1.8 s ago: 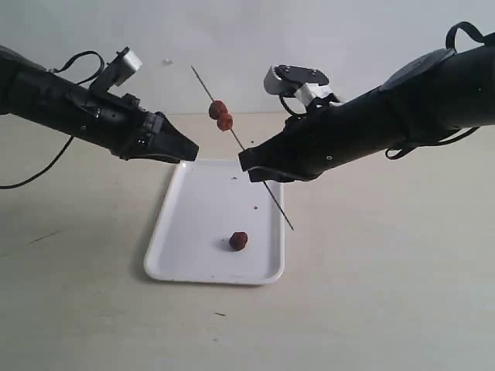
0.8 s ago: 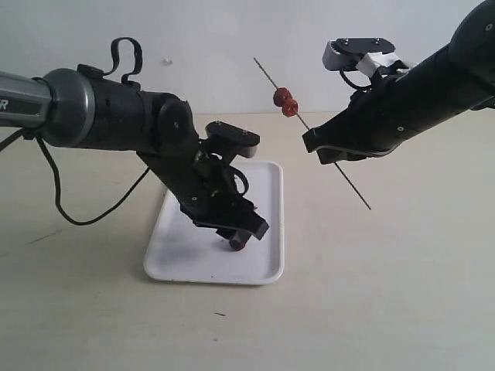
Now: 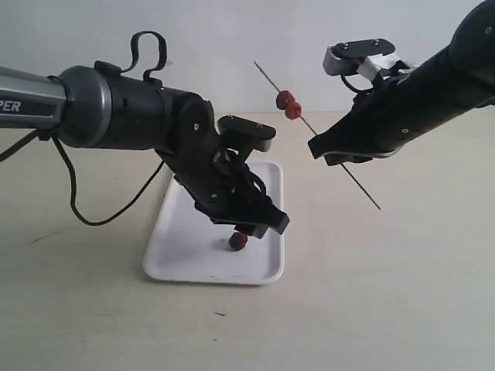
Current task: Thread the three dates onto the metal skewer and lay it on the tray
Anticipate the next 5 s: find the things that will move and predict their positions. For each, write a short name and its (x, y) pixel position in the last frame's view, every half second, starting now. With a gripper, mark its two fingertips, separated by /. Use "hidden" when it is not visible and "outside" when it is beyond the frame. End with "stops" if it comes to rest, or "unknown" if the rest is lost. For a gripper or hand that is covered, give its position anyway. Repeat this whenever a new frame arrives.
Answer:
thin metal skewer: (317, 135) (317, 136) (317, 136) (317, 137) (317, 137) (317, 137) (317, 137) (317, 137) (317, 144) (304, 173) (276, 203)
red date: (293, 111) (293, 111) (293, 112) (293, 112) (293, 112) (293, 112) (293, 112) (293, 112) (291, 119) (275, 148) (246, 178)
red date: (285, 100) (285, 101) (285, 102) (285, 102) (285, 102) (285, 102) (285, 102) (285, 102) (283, 110) (267, 139) (237, 169)
robot's left gripper: (237, 221)/(268, 235) (231, 238)/(260, 253) (227, 243)/(254, 258) (228, 244)/(255, 258) (236, 242)/(261, 254) (238, 242)/(264, 253) (242, 244)/(260, 252) (242, 244)/(260, 252) (247, 233)/(263, 239) (201, 140)/(217, 138) (183, 111)/(195, 100)
robot's right gripper: (327, 159)/(328, 159) (327, 160)/(328, 160) (327, 160)/(328, 160) (327, 160)/(328, 160) (327, 160)/(328, 160) (327, 160)/(328, 160) (327, 160)/(328, 160) (327, 160)/(328, 160) (327, 165)/(328, 165) (325, 191)/(326, 191) (283, 227)/(285, 227)

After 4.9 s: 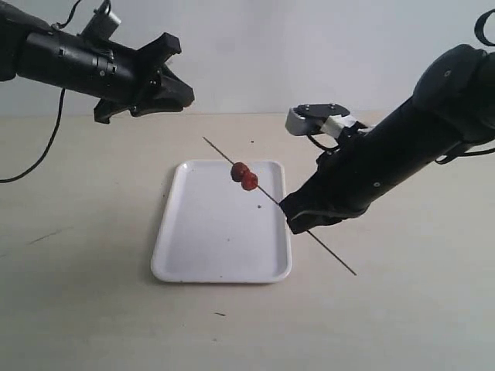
thin metal skewer: (279, 206) (263, 192) (244, 182) (243, 182) (246, 187) (249, 191) (255, 175) (258, 167) (257, 169) stops
red date: (249, 181) (236, 165) (216, 154) (215, 155) (218, 159) (220, 164) (226, 158) (230, 155) (232, 159) (234, 162) (234, 163)
red date: (240, 172) (227, 155) (207, 143) (206, 143) (208, 148) (211, 153) (213, 149) (215, 148) (217, 151) (219, 154) (219, 155)
red date: hidden hidden hidden hidden hidden hidden hidden (124, 109) (135, 110) (145, 112) (149, 110)
robot's left gripper: (184, 106)/(196, 95) (172, 107)/(184, 97) (169, 103)/(180, 93) (170, 101)/(181, 90) (172, 103)/(182, 90) (162, 97)/(169, 82) (126, 105)/(132, 90) (115, 114)/(122, 100) (149, 117)/(157, 105) (149, 118)/(157, 107) (141, 124)/(150, 115)
robot's right gripper: (291, 227)/(292, 226) (273, 214)/(274, 214) (253, 207)/(254, 207) (252, 207)/(253, 207) (264, 210)/(266, 210) (260, 215)/(261, 215) (278, 212)/(279, 211) (319, 180)/(319, 179) (303, 197)/(303, 196) (293, 201)/(293, 200) (292, 199)/(292, 199)

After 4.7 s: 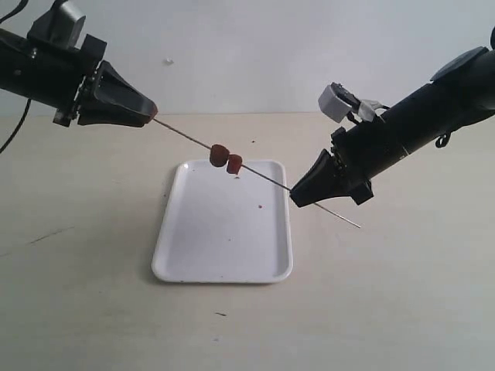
thin metal skewer: (256, 172) (256, 172) (255, 171) (256, 171) (257, 172) (259, 172) (260, 167) (260, 159) (258, 150) (263, 138) (250, 180)
red date: (234, 164) (234, 163) (234, 162) (234, 162) (236, 163) (237, 164) (236, 155) (234, 140) (234, 129) (248, 123) (230, 163)
red date: (220, 155) (219, 154) (219, 153) (220, 154) (221, 154) (223, 155) (223, 145) (221, 129) (221, 117) (239, 111) (221, 154)
red date: (149, 112) (149, 109) (149, 106) (153, 108) (161, 115) (169, 122) (183, 120) (203, 113) (208, 104) (224, 94) (207, 140)
robot's left gripper: (146, 123)/(155, 113) (140, 122)/(150, 114) (148, 111)/(156, 101) (147, 116)/(155, 106) (148, 122)/(157, 113) (159, 123)/(168, 114) (190, 118)/(196, 106) (212, 123)/(220, 112) (210, 130)/(225, 109) (167, 100)/(173, 85) (105, 55)/(105, 54)
robot's right gripper: (292, 200)/(292, 199) (292, 199)/(292, 198) (291, 199)/(291, 198) (291, 199)/(291, 198) (291, 198)/(291, 197) (289, 198)/(289, 197) (288, 196)/(288, 195) (282, 187)/(282, 187) (276, 179)/(276, 178) (280, 171)/(280, 171) (264, 205)/(265, 205)

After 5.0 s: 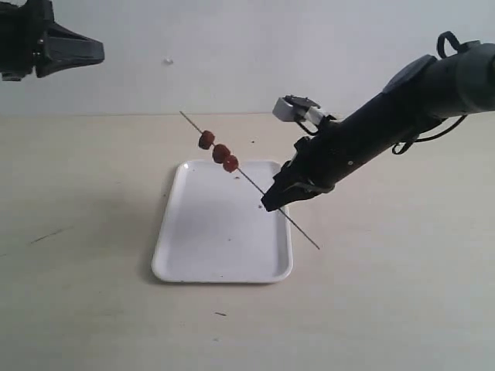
thin metal skewer: (250, 180) (254, 163) (261, 157) (263, 155) (255, 180) (248, 211) (235, 221) (229, 225) (228, 227) (229, 231) (229, 233)
red date: (230, 163) (236, 145) (248, 135) (256, 131) (251, 153) (245, 183) (233, 194) (228, 197) (225, 199) (227, 204) (227, 206)
red date: (221, 154) (227, 134) (242, 124) (253, 118) (249, 140) (244, 171) (232, 183) (227, 188) (225, 191) (226, 194) (227, 196)
red date: (207, 140) (215, 121) (233, 108) (246, 101) (246, 122) (241, 154) (230, 168) (225, 178) (222, 182) stops
robot's left gripper: (105, 55)/(105, 54) outside outside outside outside outside outside outside outside outside outside
robot's right gripper: (264, 205)/(265, 205) (264, 188)/(265, 188) (289, 175)/(290, 175) (255, 182)/(257, 182) (258, 204)/(259, 204) (251, 240)/(252, 240) (229, 244)/(230, 245) (222, 243)/(237, 246) (220, 235)/(241, 238) (221, 201)/(235, 200) (257, 119)/(257, 119)

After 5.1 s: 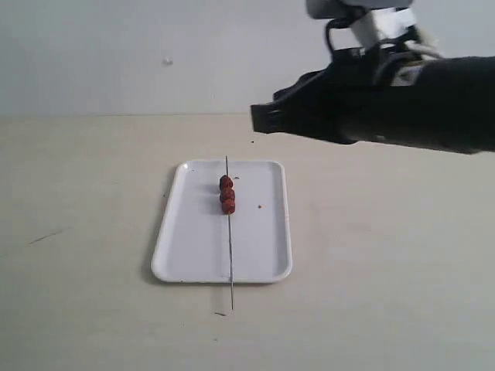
robot's right gripper: (280, 101)/(280, 101) (418, 63)/(418, 62) outside outside outside outside outside outside outside outside outside

